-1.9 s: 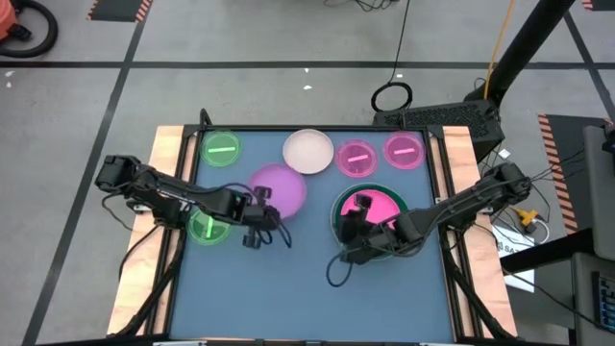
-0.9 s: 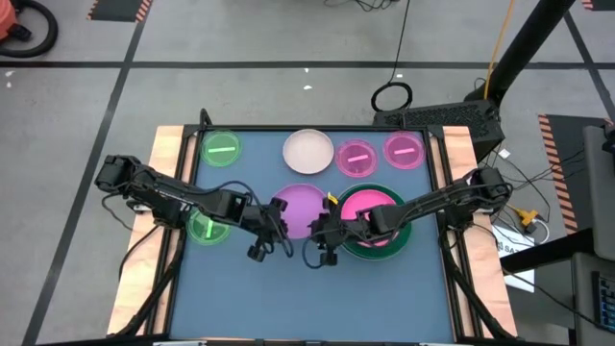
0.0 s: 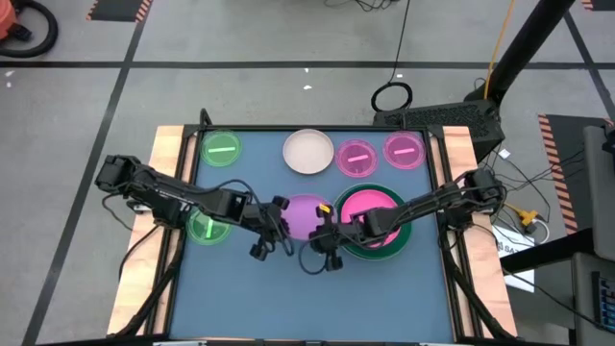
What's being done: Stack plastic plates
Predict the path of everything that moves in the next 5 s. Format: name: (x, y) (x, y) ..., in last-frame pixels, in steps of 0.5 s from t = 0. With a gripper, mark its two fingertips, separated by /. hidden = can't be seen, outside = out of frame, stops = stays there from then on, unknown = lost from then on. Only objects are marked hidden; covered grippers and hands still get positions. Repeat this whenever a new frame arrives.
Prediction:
purple plate: (306, 217) (311, 210) (340, 199) (362, 203) (370, 210) stops
beige plate: (308, 151) (308, 151) (308, 151) (308, 151) (308, 151) (308, 151) (308, 151) (308, 151) (303, 151) (299, 155) (306, 178)
robot's left gripper: (290, 235)/(289, 237) (289, 223)/(286, 232) (288, 216)/(285, 225) (289, 211)/(286, 221) (288, 210)/(286, 220) (293, 192)/(290, 202) (304, 174)/(303, 182) (304, 172)/(304, 180) (302, 174)/(302, 178) (301, 177)/(301, 177) (302, 201)/(302, 202)
robot's right gripper: (308, 237)/(308, 236) (314, 229)/(314, 228) (335, 220)/(335, 219) (349, 230)/(351, 225) (350, 233)/(352, 226) (347, 221)/(349, 213) (343, 229)/(344, 220) (343, 229)/(344, 221) (342, 227)/(344, 218) (342, 227)/(343, 218) (331, 226)/(333, 217)

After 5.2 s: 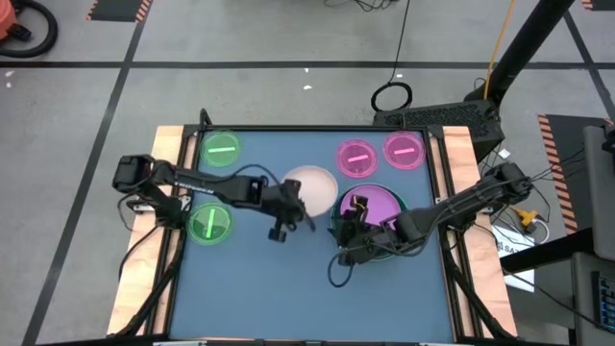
beige plate: (309, 191) (311, 201) (311, 201) (313, 201) (316, 200) (330, 194) (355, 189) (369, 193) (370, 198) (370, 205) (370, 210)
robot's left gripper: (303, 216)/(303, 216) (304, 226)/(303, 227) (304, 226)/(304, 227) (304, 229)/(303, 230) (305, 230)/(305, 232) (309, 215)/(306, 225) (302, 204)/(299, 215) (293, 196)/(291, 207) (292, 194)/(290, 205) (289, 195)/(287, 206) (287, 195)/(286, 207)
robot's right gripper: (328, 227)/(330, 217) (316, 234)/(318, 220) (315, 228)/(316, 215) (315, 227)/(316, 216) (316, 227)/(316, 226) (325, 221)/(325, 221) (346, 214)/(346, 214) (359, 217)/(359, 217) (358, 219)/(359, 216) (356, 217)/(357, 213) (353, 206)/(354, 204)

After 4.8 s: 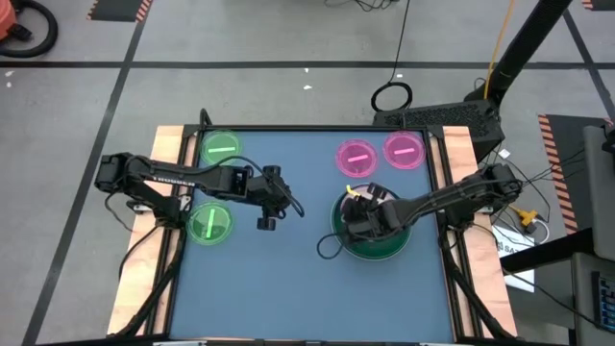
translucent green plate: (220, 148) (220, 148) (220, 148) (220, 148) (220, 148) (223, 149) (238, 153) (253, 158) (272, 169) (298, 198) (304, 212)
robot's left gripper: (287, 195)/(286, 207) (284, 196)/(283, 207) (280, 194)/(278, 205) (244, 171)/(247, 181) (231, 153)/(238, 159) (232, 153)/(238, 159) (237, 156)/(241, 160) (246, 161)/(246, 161) (269, 184)/(269, 184) (290, 219)/(290, 219) (291, 230)/(291, 230)
robot's right gripper: (353, 207)/(355, 204) (347, 208)/(347, 206) (344, 200)/(344, 200) (348, 187)/(348, 187) (346, 189)/(346, 189) (346, 189)/(346, 189) (347, 191)/(347, 191) (347, 192)/(347, 192) (347, 192)/(347, 192) (329, 206)/(330, 198) (319, 216)/(319, 205)

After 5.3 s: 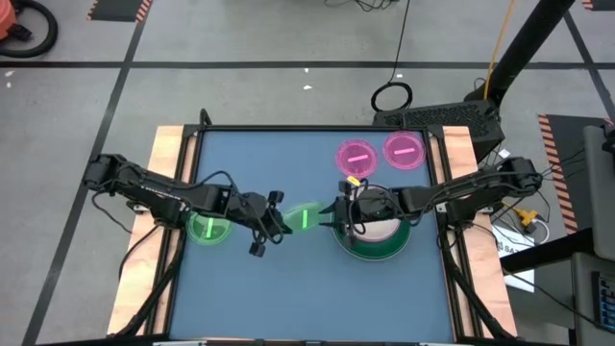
purple plate: (370, 214) (370, 214) (370, 214) (370, 214) (370, 214) (370, 214) (370, 214) (366, 213) (363, 212) (357, 212) (345, 208)
beige plate: (371, 213) (371, 213) (371, 213) (371, 213) (371, 213) (371, 213) (371, 213) (367, 212) (363, 211) (357, 211) (345, 207)
translucent green plate: (306, 216) (309, 215) (312, 214) (325, 212) (351, 210) (368, 210) (370, 213) (366, 212) (362, 211) (357, 211) (344, 208)
dark green plate: (371, 221) (371, 221) (371, 221) (371, 221) (371, 221) (371, 221) (371, 221) (369, 219) (368, 217) (364, 215) (352, 210)
grey plate: (371, 223) (371, 223) (371, 223) (371, 223) (371, 223) (371, 223) (371, 223) (371, 223) (371, 223) (367, 220) (356, 215)
robot's left gripper: (292, 233)/(292, 233) (292, 235)/(292, 235) (293, 225)/(290, 232) (293, 206)/(292, 213) (292, 197)/(291, 204) (292, 197)/(291, 204) (291, 197)/(290, 205) (288, 198)/(288, 206) stops
robot's right gripper: (319, 222)/(319, 213) (320, 227)/(319, 222) (321, 225)/(320, 224) (332, 217)/(332, 217) (356, 213)/(356, 212) (357, 212)/(360, 206) (362, 201)/(362, 200) (350, 200)/(350, 200) (341, 198)/(341, 198) (341, 203)/(341, 203) (317, 184)/(317, 184)

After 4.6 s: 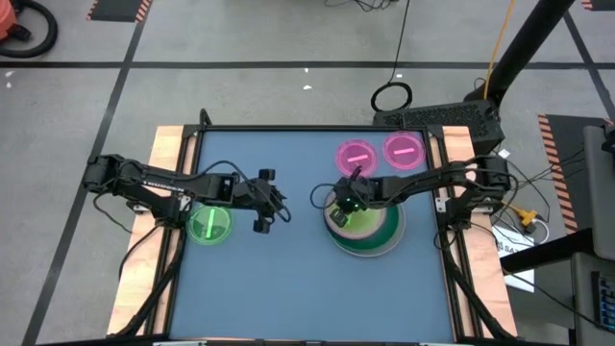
purple plate: (355, 211) (343, 208) (343, 208) (336, 204) (326, 199) stops
beige plate: (355, 210) (343, 207) (343, 207) (336, 203) (326, 198) stops
translucent green plate: (354, 211) (341, 208) (341, 208) (333, 204) (323, 198) stops
dark green plate: (361, 214) (350, 210) (350, 210) (333, 199) (323, 192) stops
grey plate: (365, 219) (354, 213) (354, 213) (334, 203) (324, 196) stops
robot's left gripper: (286, 199)/(285, 206) (284, 196)/(284, 204) (281, 197)/(280, 205) (281, 197)/(281, 204) (283, 197)/(282, 204) (289, 188)/(288, 196) (284, 172)/(284, 179) (279, 175)/(279, 182) stops
robot's right gripper: (335, 203)/(335, 203) (319, 184)/(319, 184) (376, 208)/(376, 208) (376, 226)/(376, 226) (373, 197)/(373, 197) (368, 155)/(372, 153) (361, 136)/(367, 133) (365, 142)/(371, 138) (366, 140)/(371, 135) (365, 141)/(368, 138) (366, 138)/(367, 138)

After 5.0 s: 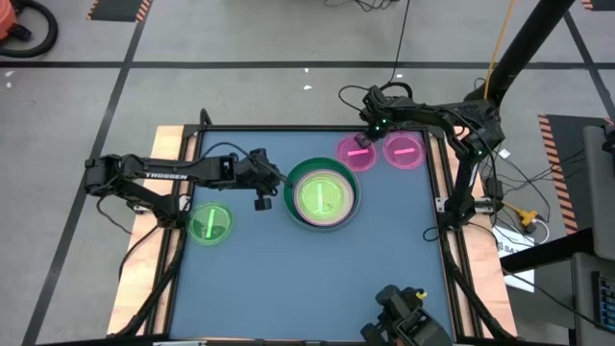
translucent pink plate: (357, 152) (356, 138) (337, 161) (325, 184) (320, 198) stops
robot's left gripper: (279, 177)/(279, 184) (279, 177)/(279, 184) (279, 176)/(280, 183) (279, 176)/(280, 183) (277, 181)/(278, 188) (263, 191)/(264, 197) (247, 215)/(250, 221) (243, 231)/(247, 236) (230, 227)/(235, 232) stops
robot's right gripper: (366, 138)/(367, 138) (369, 123)/(369, 123) (354, 136)/(354, 136) (330, 166)/(330, 166) (326, 175)/(328, 172) (325, 176)/(327, 171) (311, 185)/(313, 180) (318, 171)/(320, 165) (320, 174)/(321, 168) stops

